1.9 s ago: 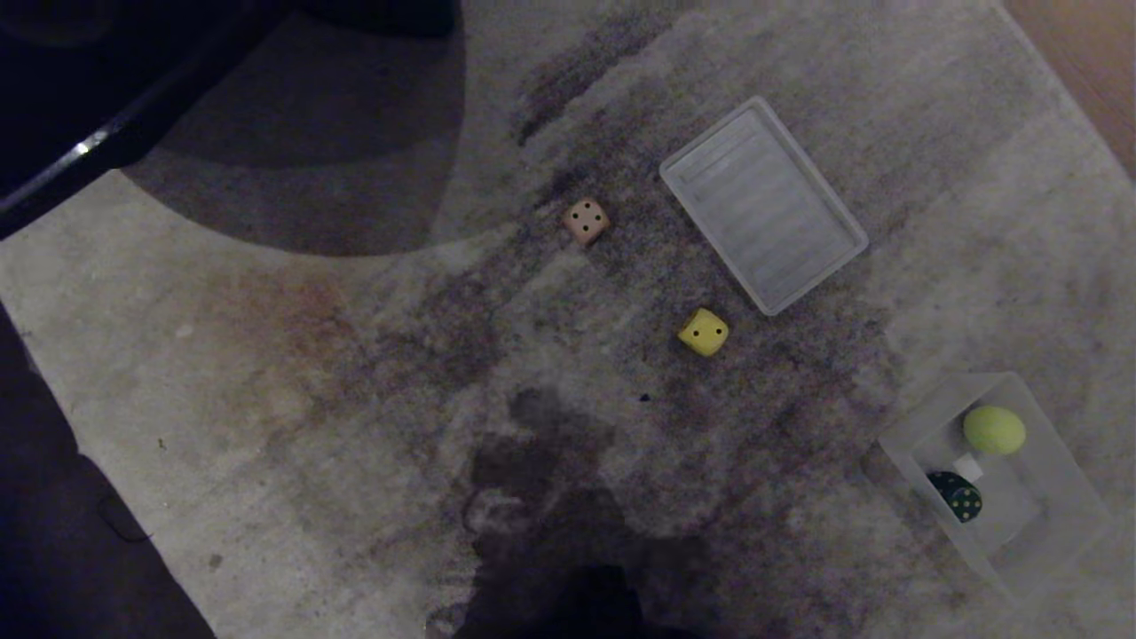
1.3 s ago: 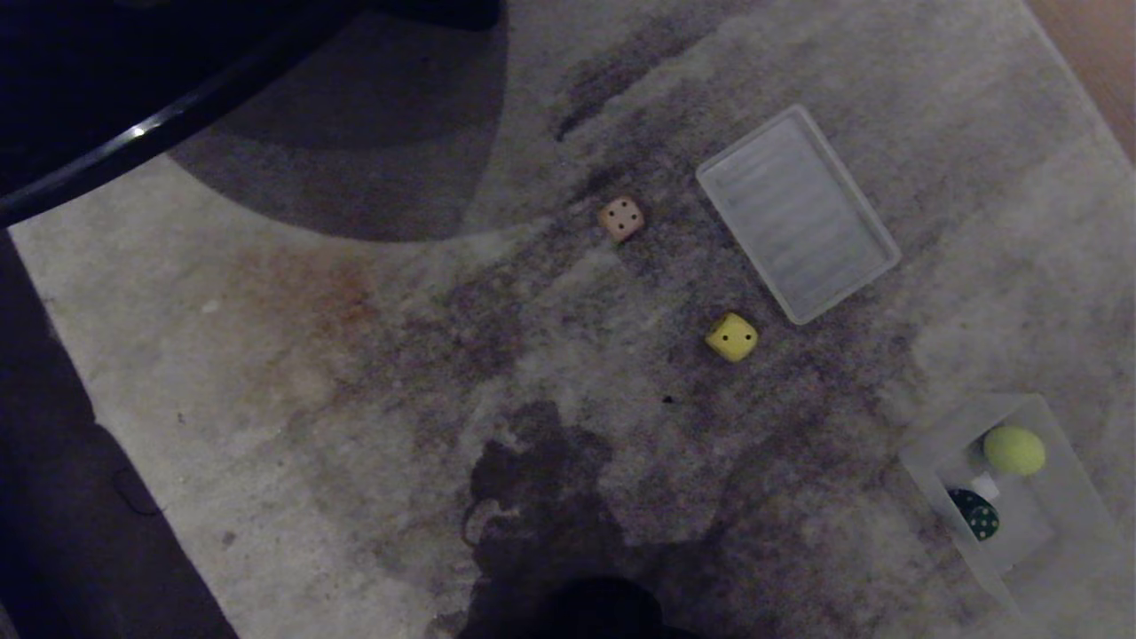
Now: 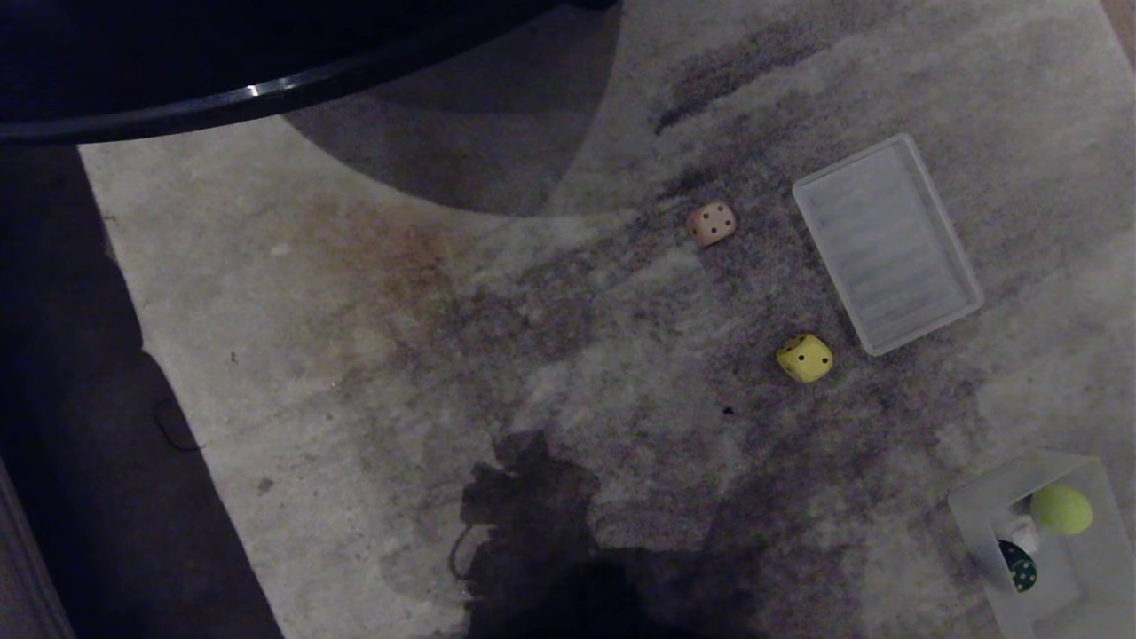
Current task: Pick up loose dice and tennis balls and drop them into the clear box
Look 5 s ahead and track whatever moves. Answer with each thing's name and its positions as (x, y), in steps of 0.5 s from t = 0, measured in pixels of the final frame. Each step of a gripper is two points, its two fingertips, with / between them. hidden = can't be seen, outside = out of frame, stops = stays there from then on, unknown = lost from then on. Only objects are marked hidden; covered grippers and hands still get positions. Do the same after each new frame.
yellow die: (804, 359) (826, 342) (829, 339) (829, 339) (829, 339) (829, 339) (829, 339) (829, 339) (829, 339) (860, 348) (1019, 474)
pink die: (712, 224) (728, 192) stops
yellow tennis ball: (1061, 509) (1085, 499) stops
robot's right gripper: outside outside outside (1134, 576)/outside (919, 429)/(921, 429) (835, 418)/(877, 426) (817, 386)/(874, 417) (807, 362)/(865, 406) (804, 350)/(851, 387) (827, 358)/(860, 380) (953, 456)/(1005, 469)

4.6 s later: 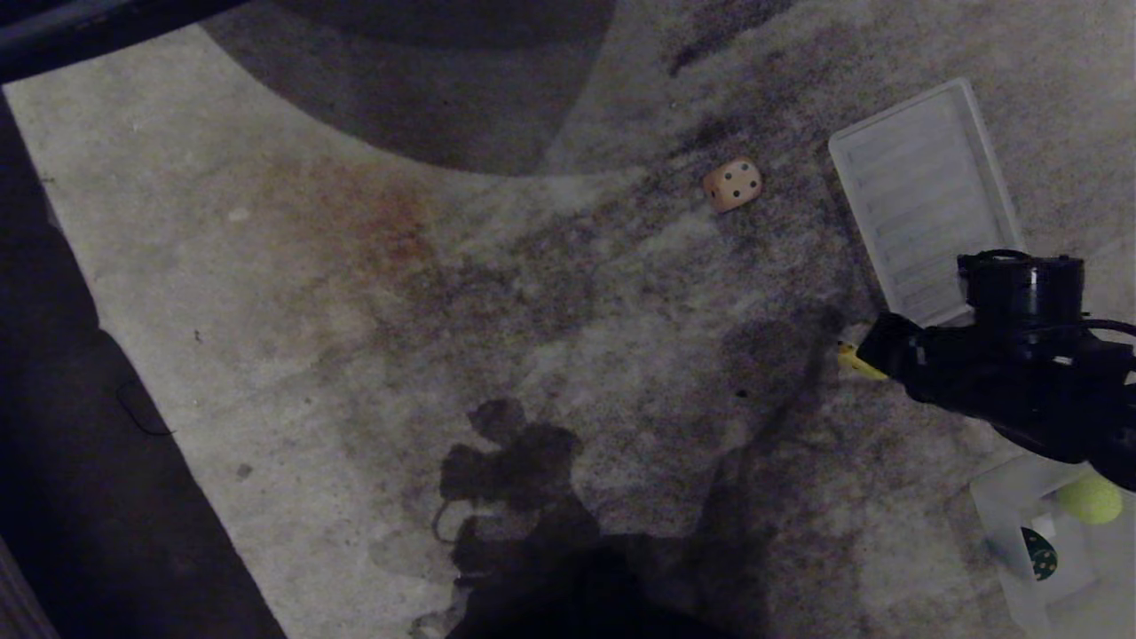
yellow die: (870, 351) (1056, 504) hidden hidden hidden hidden hidden hidden hidden hidden hidden
pink die: (731, 185) (731, 185) (731, 185) (731, 185) (731, 182) (731, 161) (731, 78) (730, 36) (677, 38) (547, 44) (417, 50)
yellow tennis ball: (1088, 499) (1088, 499) (1088, 499) (1088, 499) (1088, 497) (1091, 478) (1099, 406) (1103, 370) (1076, 346) (1005, 284) (935, 222)
robot's right gripper: (842, 366)/(878, 388) (997, 505)/(1054, 514) outside outside stops

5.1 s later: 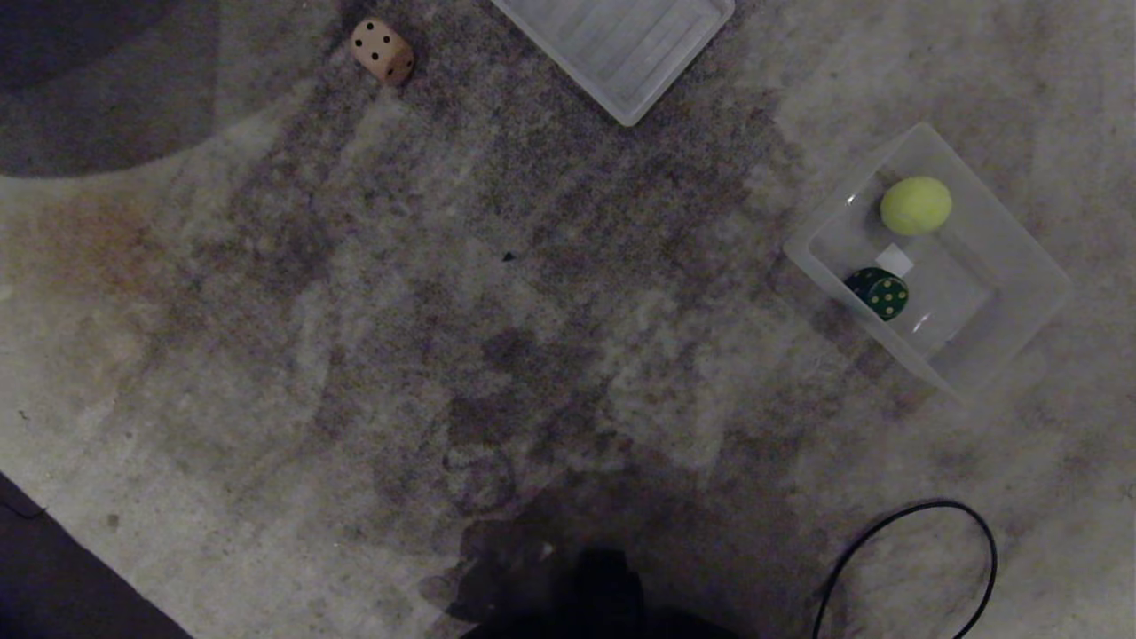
yellow die: hidden hidden hidden hidden (1049, 319) (1016, 260) (994, 211) (994, 201) stops
pink die: (382, 52) (356, 12) (348, 0) stops
yellow tennis ball: (916, 206) (953, 181) (967, 172) (968, 172) (971, 171) (966, 165) (953, 158) (942, 158) stops
robot's right gripper: outside outside outside outside (1042, 379)/(1101, 395) (1004, 312)/(1065, 336) (1005, 329)/(1095, 360) (1110, 466)/outside outside outside outside

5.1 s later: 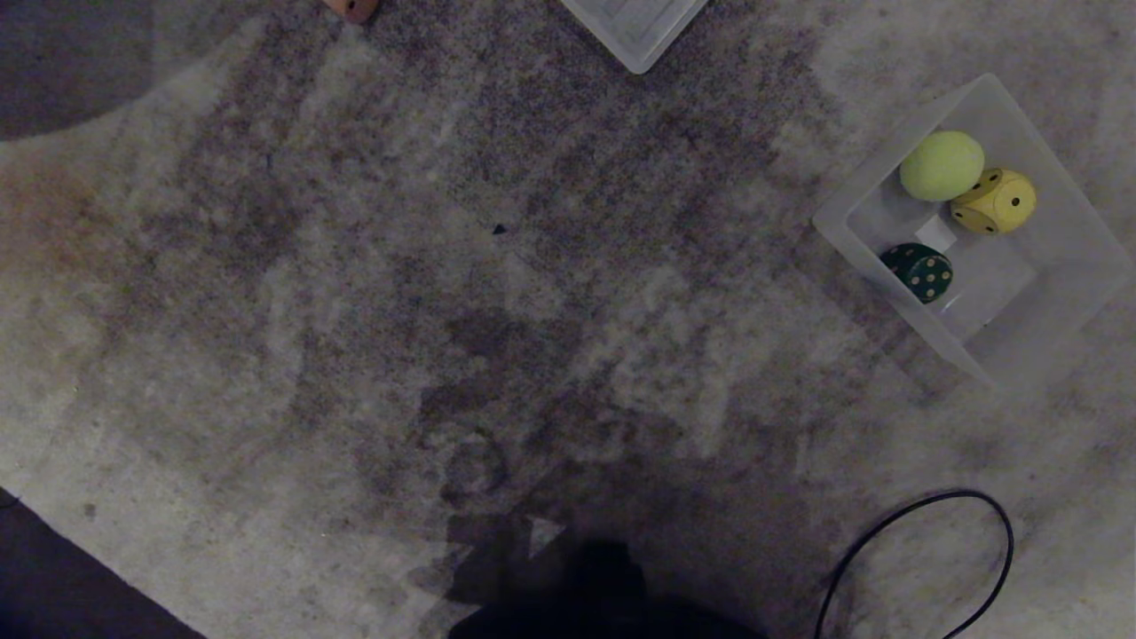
yellow die: (994, 201) (994, 203) (987, 243) (981, 277) (1023, 341) (1088, 422) (1121, 488) (1126, 541) (1131, 595) (1129, 619) (1123, 628)
pink die: (348, 0) (348, 2) (349, 34) (355, 71) (478, 72) (659, 56) (798, 69) (899, 109) (1000, 149) (1029, 171) (995, 190)
yellow tennis ball: (943, 165) (942, 168) (935, 210) (931, 246) (988, 309) (1074, 386) hidden hidden hidden hidden hidden

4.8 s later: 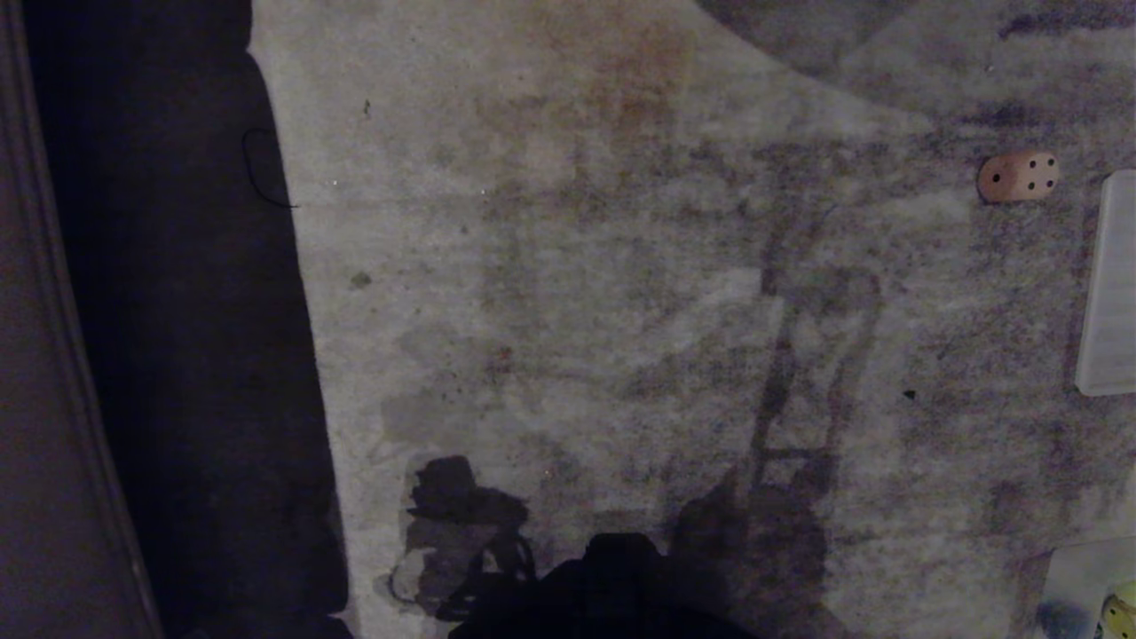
yellow die: (1125, 623) (1120, 635) hidden hidden hidden hidden hidden hidden (1086, 619) stops
pink die: (1017, 178) (963, 210) (919, 241) (908, 264) (899, 293) (904, 357) (903, 369) (841, 341) (758, 302) stops
yellow tennis ball: hidden (1125, 613) (1113, 618) (1106, 628) (1101, 637) hidden hidden hidden (1070, 586) stops
robot's right gripper: outside outside outside outside outside outside outside outside outside outside (1092, 506)/(1094, 506)

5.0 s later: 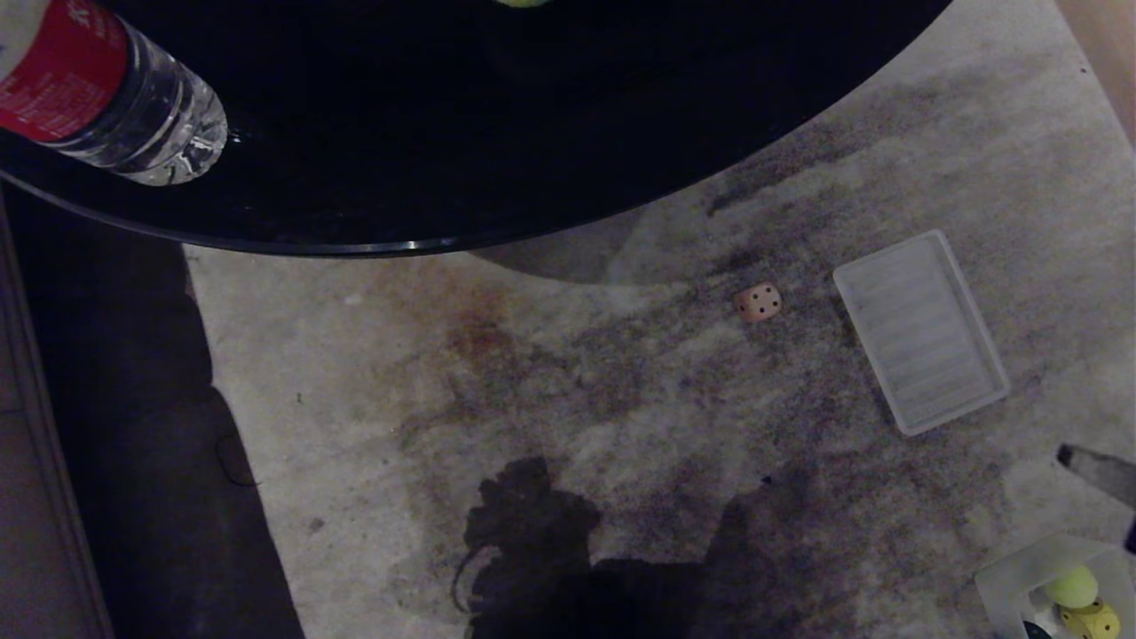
pink die: (758, 302) (758, 302) (758, 302) (758, 302) (764, 306) (771, 312) (829, 336) (962, 388) (1087, 533) (1116, 631) (1111, 634)
robot's right gripper: (1092, 506)/(1094, 506) (846, 368)/(860, 370) (770, 354)/(814, 352) (744, 341)/(798, 335) (731, 339)/(786, 332) (742, 340)/(771, 333) (782, 353)/(813, 347) (905, 380)/(947, 378) (1078, 610)/outside outside outside

